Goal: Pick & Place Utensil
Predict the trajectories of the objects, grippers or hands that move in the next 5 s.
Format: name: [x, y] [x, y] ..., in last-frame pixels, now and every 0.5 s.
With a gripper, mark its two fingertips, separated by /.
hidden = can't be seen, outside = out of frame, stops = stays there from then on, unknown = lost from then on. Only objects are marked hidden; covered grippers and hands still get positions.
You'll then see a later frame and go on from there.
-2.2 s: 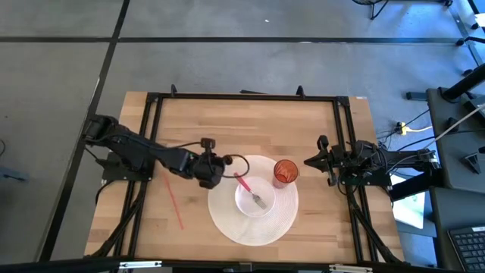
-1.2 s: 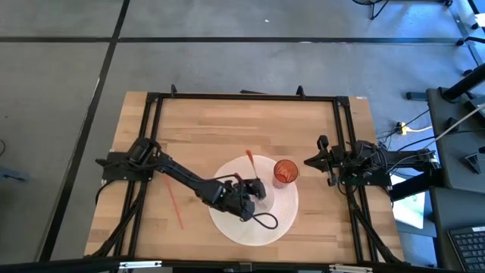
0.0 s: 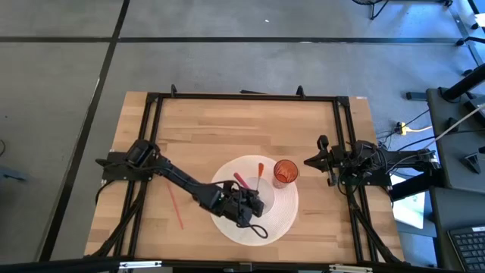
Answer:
robot's left gripper: [258, 193]/[258, 192] [258, 190]/[258, 190] [258, 191]/[257, 191] [257, 190]/[256, 190] [262, 192]/[261, 191] [261, 188]/[259, 187] [249, 184]/[246, 183] [196, 183]/[195, 184] [169, 192]/[168, 195] [171, 196]/[165, 202] [172, 196]/[167, 201]

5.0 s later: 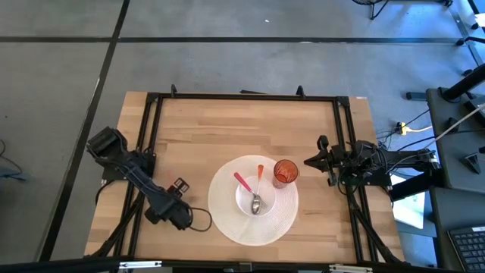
red straw: hidden hidden hidden hidden hidden hidden [283, 168] [285, 168] [288, 167] [296, 168] [296, 168]
robot's left gripper: [172, 196]/[167, 201] [176, 195]/[171, 198] [178, 198]/[174, 200] [182, 199]/[182, 199] [206, 199]/[206, 199] [246, 172]/[246, 172] [286, 169]/[286, 169] [291, 166]/[291, 166] [289, 165]/[289, 169] [264, 152]/[262, 161] [209, 138]/[209, 138]

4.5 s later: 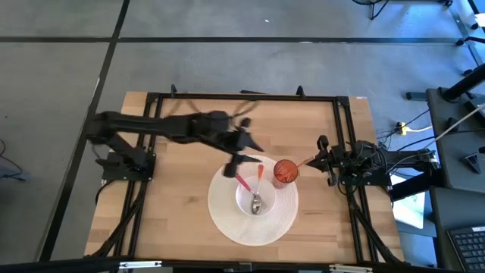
robot's left gripper: [264, 152]/[262, 161] [209, 138]/[209, 138] [199, 149]/[199, 149] [198, 153]/[198, 153] [179, 149]/[179, 149] [188, 157]/[188, 157] [191, 160]/[191, 160] [192, 156]/[192, 156] stops
robot's right gripper: [305, 163]/[305, 162] [306, 160]/[306, 159] [304, 152]/[304, 152] stops

